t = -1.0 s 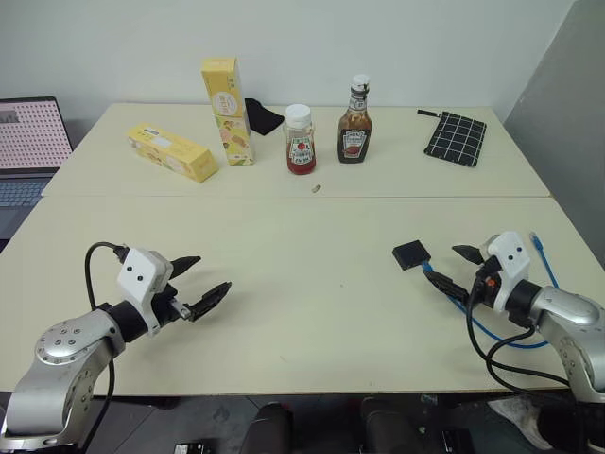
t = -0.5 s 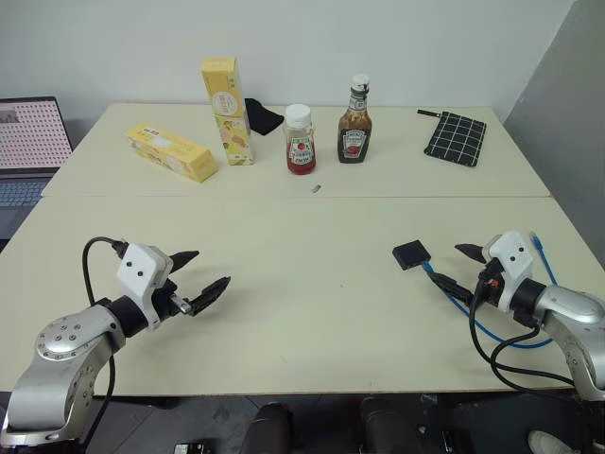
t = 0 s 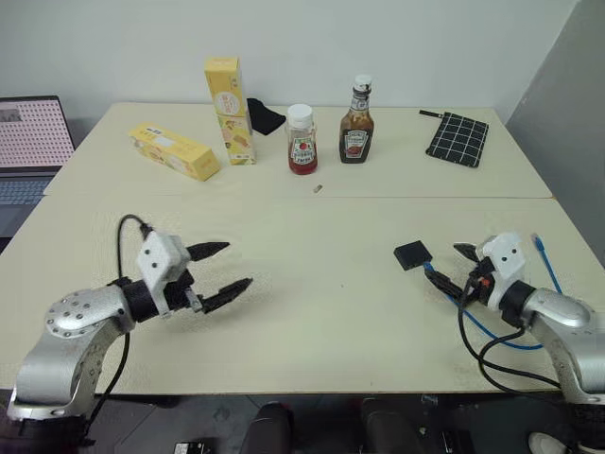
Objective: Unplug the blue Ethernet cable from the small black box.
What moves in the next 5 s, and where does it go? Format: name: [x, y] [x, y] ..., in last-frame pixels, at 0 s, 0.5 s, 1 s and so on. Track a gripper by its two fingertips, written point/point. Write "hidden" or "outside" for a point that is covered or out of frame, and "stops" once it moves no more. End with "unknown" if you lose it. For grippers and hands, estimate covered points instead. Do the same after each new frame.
small black box: [411, 254] [411, 254] [386, 245] [355, 233] [310, 245] [302, 252] [296, 254] [296, 261] [296, 266] [298, 273] [297, 275]
blue Ethernet cable: [505, 303] [505, 303] [490, 288] [472, 269] [439, 259] [430, 260] [425, 260] [424, 263] [425, 265] stops
left gripper: [230, 243]/[252, 279] [269, 255]/[282, 299] [268, 249]/[282, 286] [266, 240]/[282, 270] [282, 243]/[295, 265] [296, 243]/[302, 257] [295, 247]/[302, 255] [296, 254]/[301, 261] [297, 262]/[302, 270] [298, 271]/[302, 281] [297, 273]/[302, 282]
right gripper: [453, 245]/[423, 270] [441, 259]/[412, 274] [411, 246]/[396, 257] [377, 228]/[374, 235] [330, 226]/[332, 237] [320, 232]/[323, 243] [315, 234]/[318, 245] [320, 232]/[323, 267] [322, 233]/[317, 261] [313, 251]/[307, 276] [316, 254]/[311, 278]

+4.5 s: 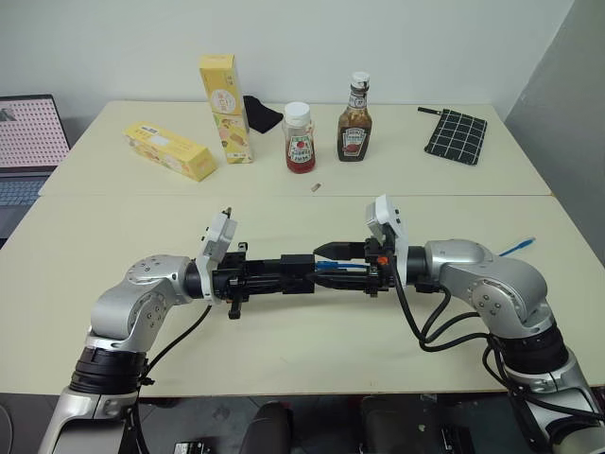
small black box: [298, 273] [297, 275] [297, 277] [297, 278] [296, 281] [295, 285] [291, 289] [276, 261] [257, 230] [217, 228] [200, 228]
blue Ethernet cable: [425, 268] [425, 269] [424, 270] [423, 270] [423, 273] [423, 275] [423, 281] [436, 275] [446, 270] stops
left gripper: [298, 271]/[302, 281] [297, 273]/[302, 282] [297, 275]/[302, 284] [297, 276]/[302, 285] [296, 279]/[301, 288] [295, 282]/[300, 291] [292, 287]/[297, 297] [277, 257]/[283, 265] [257, 226]/[265, 234] [214, 224]/[224, 230] [197, 223]/[207, 229]
right gripper: [313, 251]/[307, 276] [316, 254]/[311, 278] [318, 257]/[314, 280] [320, 260]/[317, 282] [320, 265]/[317, 283] [320, 271]/[317, 285] [327, 274]/[324, 285] [355, 248]/[345, 260] [381, 224]/[363, 243] [334, 224]/[318, 257] [315, 223]/[302, 263]

